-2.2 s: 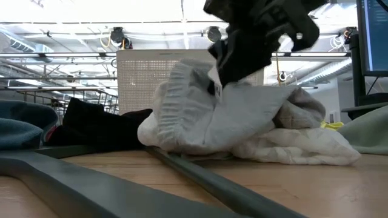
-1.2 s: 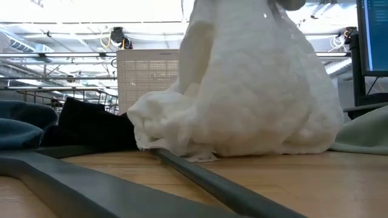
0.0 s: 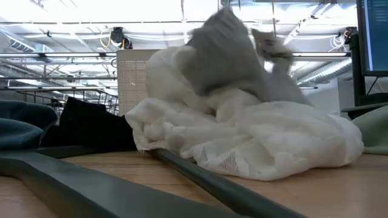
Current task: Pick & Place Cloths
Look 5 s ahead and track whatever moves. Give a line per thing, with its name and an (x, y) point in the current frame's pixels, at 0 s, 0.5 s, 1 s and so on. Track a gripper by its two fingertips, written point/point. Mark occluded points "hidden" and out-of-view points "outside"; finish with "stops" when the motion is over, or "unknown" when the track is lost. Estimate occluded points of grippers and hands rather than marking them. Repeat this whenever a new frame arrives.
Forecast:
grey shorts: (241, 67) (254, 75) (266, 84) (276, 91) (276, 90) (276, 90) (279, 70) hidden hidden hidden hidden
robot's right gripper: outside outside (279, 27)/(242, 46) (263, 87)/(236, 87) (252, 89)/(248, 89) (257, 89)/(257, 89) outside outside outside outside outside

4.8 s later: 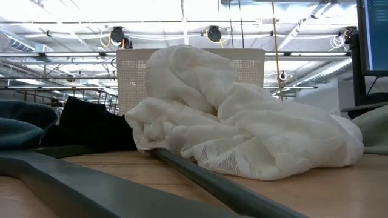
grey shorts: hidden (242, 3) (197, 7) (116, 14) (98, 18) (96, 21) (110, 25) (99, 29) (97, 45) (94, 64) (89, 86)
robot's left gripper: outside outside outside outside outside (106, 3)/(107, 3) (112, 9)/(113, 9) (101, 15)/(101, 15) (102, 37)/(102, 37) (99, 58)/(99, 58) (90, 87)/(90, 87)

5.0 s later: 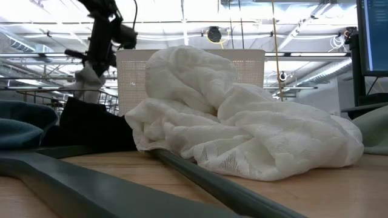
grey shorts: (89, 86) (87, 94) hidden hidden hidden hidden hidden hidden hidden hidden hidden
robot's left gripper: (90, 87)/(90, 87) (83, 96)/(84, 96) (86, 97)/(91, 98) (70, 90)/(89, 94) (91, 55)/(109, 50) (110, 29)/(122, 14) (133, 0)/outside outside (128, 16)/outside (117, 62)/(117, 45) (115, 96)/(113, 93)

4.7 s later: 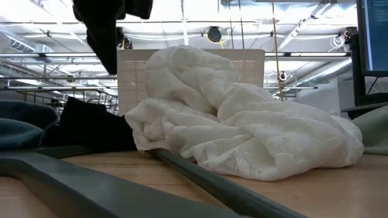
black cloth: (98, 127) (98, 128) (98, 129) (103, 114) (116, 75) (150, 35) (188, 11) hidden hidden hidden hidden
dark grey clothes hanger: (130, 180) (136, 181) (142, 181) (148, 182) (154, 182) (158, 182) stops
robot's left gripper: (116, 78)/(116, 67) (110, 108)/(107, 110) (96, 132)/(88, 143) (84, 136)/(84, 136) (98, 60)/(98, 60) outside outside outside outside outside outside

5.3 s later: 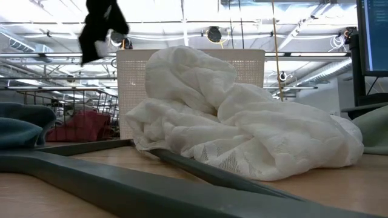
black cloth: (101, 29) (87, 40) (90, 64) (86, 85) (81, 97) (82, 100) (82, 100) (83, 101) stops
robot's left gripper: outside outside (101, 35)/(101, 35) (94, 64)/(94, 64) (99, 89)/(99, 89) (96, 94)/(96, 94) (93, 93)/(100, 95) (91, 87)/(110, 86) (93, 57)/(112, 49) (121, 8)/outside outside
robot's right gripper: outside outside outside outside outside outside outside outside outside outside (310, 18)/(303, 27)

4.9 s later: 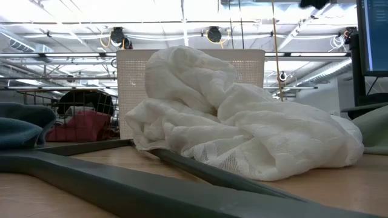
light green cloth: (367, 133) (367, 133) (367, 133) (368, 134) (368, 136) (369, 137) (369, 137) (370, 137) (370, 115) (351, 64) (324, 38)
robot's right gripper: (307, 4)/(299, 15) (347, 26)/(336, 36) (370, 55)/(358, 63) outside/(379, 84) outside/(386, 116) outside outside outside outside outside outside

